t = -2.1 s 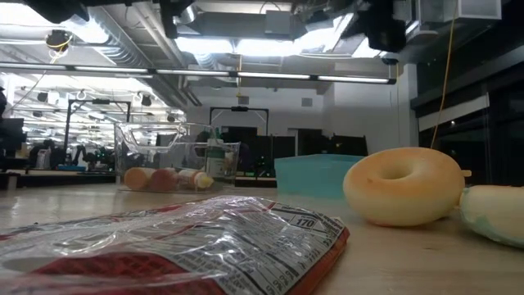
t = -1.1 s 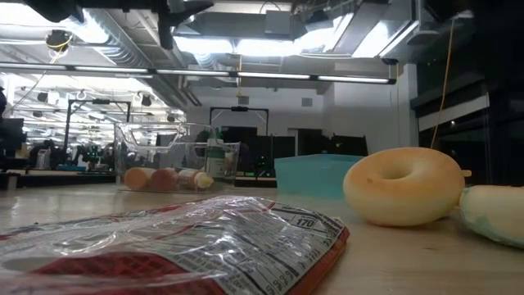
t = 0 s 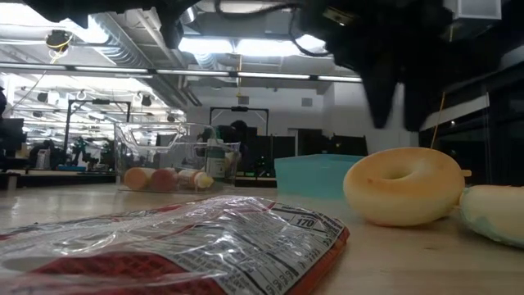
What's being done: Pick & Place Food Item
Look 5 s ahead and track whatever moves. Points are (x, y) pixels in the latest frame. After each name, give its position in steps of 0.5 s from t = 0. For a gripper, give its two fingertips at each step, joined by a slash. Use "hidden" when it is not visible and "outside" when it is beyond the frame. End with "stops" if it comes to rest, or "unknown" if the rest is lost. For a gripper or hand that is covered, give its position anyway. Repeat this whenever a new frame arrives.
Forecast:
plain golden bagel: (404, 187) (404, 187) (404, 189) (403, 191) (421, 111) (453, 2) hidden hidden hidden hidden hidden
robot's left gripper: outside outside outside outside (215, 3)/outside (215, 6)/outside (215, 7)/outside (214, 5)/outside (214, 7)/outside stops
robot's right gripper: (373, 117)/(404, 127) (385, 116)/(414, 126) (393, 150)/(422, 159) (403, 169)/(410, 171) (367, 98)/(368, 99) outside outside outside outside outside outside

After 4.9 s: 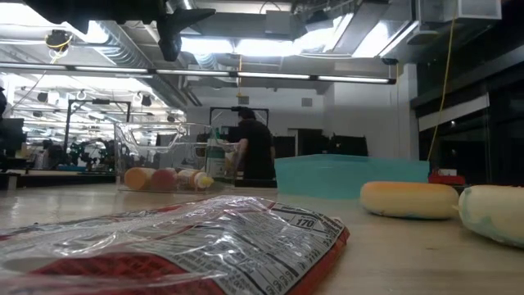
bagel with bluish underside: (409, 200) (409, 200) (409, 200) (409, 200) (409, 200) (409, 199) (408, 150) (408, 32) hidden hidden hidden
robot's right gripper: outside outside (410, 26)/(445, 55) (397, 131)/(432, 144) (404, 174)/(441, 182) (414, 190)/(430, 192) (406, 175)/(407, 175) (387, 31)/(388, 31) outside outside outside

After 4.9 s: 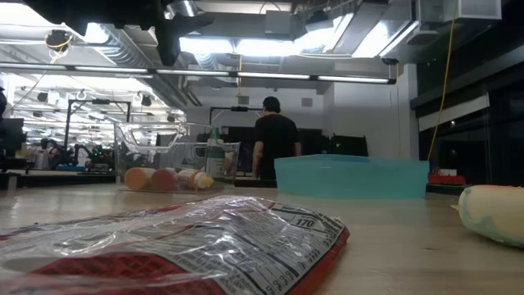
pale bread with blue patches: (514, 216) (514, 216) (514, 216) (514, 216) (514, 216) (514, 216) (514, 216) (513, 216) (510, 217) (507, 218) (478, 91)
robot's left gripper: (214, 20)/outside (214, 20)/outside (214, 29)/(211, 8) stops
robot's right gripper: outside outside outside outside outside (476, 49)/(499, 76) (522, 123)/outside outside outside (507, 203)/(508, 203) (413, 86)/(413, 87)

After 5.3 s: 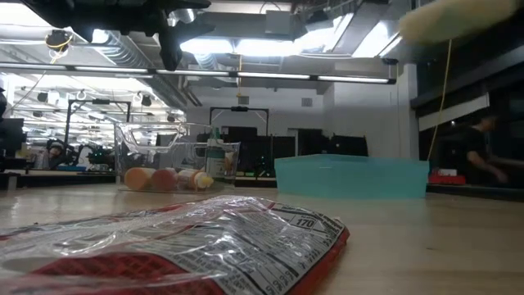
robot's left gripper: (215, 26)/(211, 6) (215, 26)/(211, 6) (215, 27)/(212, 7) (215, 32)/(213, 13) (215, 32)/(213, 13) (215, 32)/(213, 13) (216, 21)/(213, 2) (193, 11)/outside (155, 51)/(135, 22) (191, 153)/(170, 122) (217, 191)/(204, 160)
robot's right gripper: (454, 11)/(455, 12) outside outside outside outside outside outside outside outside/(376, 3) outside/(368, 10) outside/(368, 11)

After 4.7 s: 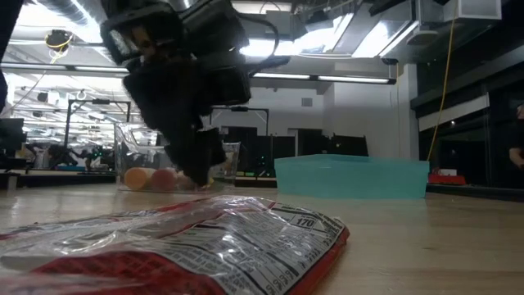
red snack bag: (168, 250) (168, 250) (168, 250) (168, 250) (167, 249) (147, 248) (125, 249) (108, 246) (92, 243) (86, 242) (86, 242)
robot's left gripper: (196, 184)/(178, 154) (241, 175)/(232, 142) (286, 2)/outside outside outside outside outside outside outside outside outside
robot's right gripper: outside/(368, 10) outside/(374, 14) outside/(369, 8) (302, 64)/(328, 101) (305, 178)/(335, 220) (239, 166)/(287, 225) (254, 204)/(256, 206) (190, 103)/(190, 103) (193, 43)/(194, 46) (184, 127)/(213, 162) (159, 160)/(188, 192)

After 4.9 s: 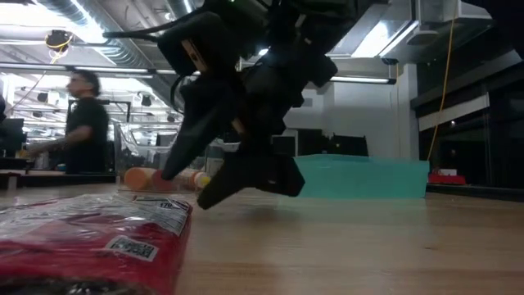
red snack bag: (86, 242) (85, 242) (82, 242) (80, 241) (86, 230) (115, 182) (145, 134) (164, 84) (199, 51) (259, 51) (290, 68)
robot's right gripper: (165, 164)/(195, 196) (155, 162)/(184, 191) (155, 161)/(183, 191) (133, 185)/(164, 215) (151, 202)/(152, 203) (149, 107)/(149, 107) (167, 44)/(167, 44) outside outside outside (284, 15)/(284, 15)

